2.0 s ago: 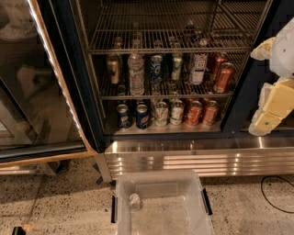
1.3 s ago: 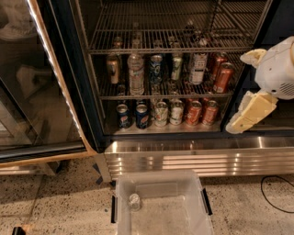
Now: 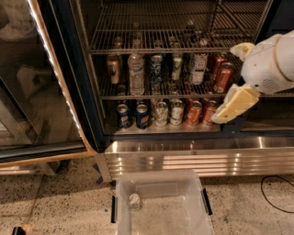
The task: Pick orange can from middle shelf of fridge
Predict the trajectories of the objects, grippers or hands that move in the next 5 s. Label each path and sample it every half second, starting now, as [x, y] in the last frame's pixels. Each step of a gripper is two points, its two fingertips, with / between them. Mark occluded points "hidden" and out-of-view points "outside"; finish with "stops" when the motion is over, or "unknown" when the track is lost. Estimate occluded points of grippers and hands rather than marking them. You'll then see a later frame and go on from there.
robot gripper: [213, 119]/[231, 50] [203, 113]/[225, 48] [193, 108]/[220, 47] [182, 103]/[212, 45] [164, 102]/[195, 46] [146, 102]/[179, 49] [133, 103]/[164, 52] [126, 103]/[158, 53] [119, 101]/[155, 56] [111, 98]/[152, 61] [103, 95]/[150, 66]

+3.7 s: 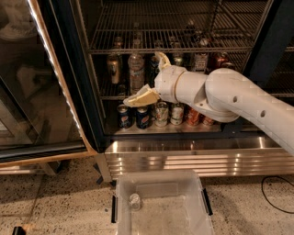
robot gripper: [124, 102]/[156, 53] [116, 100]/[154, 58] [108, 97]/[151, 63] [102, 96]/[149, 67] [99, 98]/[145, 71] [97, 99]/[141, 75] [98, 98]/[137, 78] [99, 96]/[133, 82] [100, 96]/[132, 84] [101, 96]/[132, 84] [99, 96]/[135, 84]

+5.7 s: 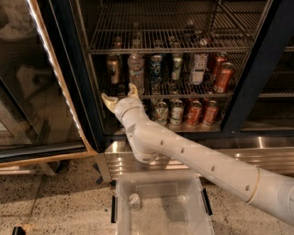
robot gripper: [102, 94]/[130, 84] [103, 91]/[129, 81] [103, 88]/[129, 78] [102, 85]/[127, 76] [98, 84]/[123, 75] [95, 83]/[120, 73] [92, 82]/[118, 70] [93, 78]/[118, 68] [94, 74]/[119, 65] [96, 71]/[119, 64] [96, 71]/[119, 64]

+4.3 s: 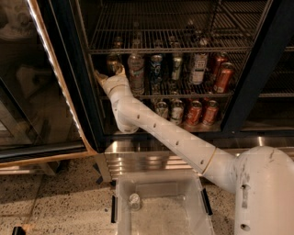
robot gripper: [96, 71]/[119, 64] [96, 71]/[119, 64] [97, 70]/[119, 64] [97, 70]/[119, 64] [98, 70]/[120, 64] [100, 66]/[122, 61] [102, 65]/[123, 61] stops

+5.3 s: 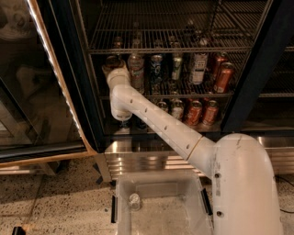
orange can: [114, 69] [113, 69] [112, 69] [110, 69] [109, 72] [110, 73] [112, 76] [113, 79] [112, 80] [114, 82] [120, 84]
robot gripper: [103, 66]/[123, 61] [102, 65]/[122, 61] [101, 65]/[121, 60] [99, 66]/[119, 60] [98, 69]/[119, 63] [99, 70]/[120, 63] [100, 73]/[122, 67] [101, 75]/[123, 70] [100, 77]/[122, 70] [102, 78]/[124, 71] [108, 80]/[130, 74]

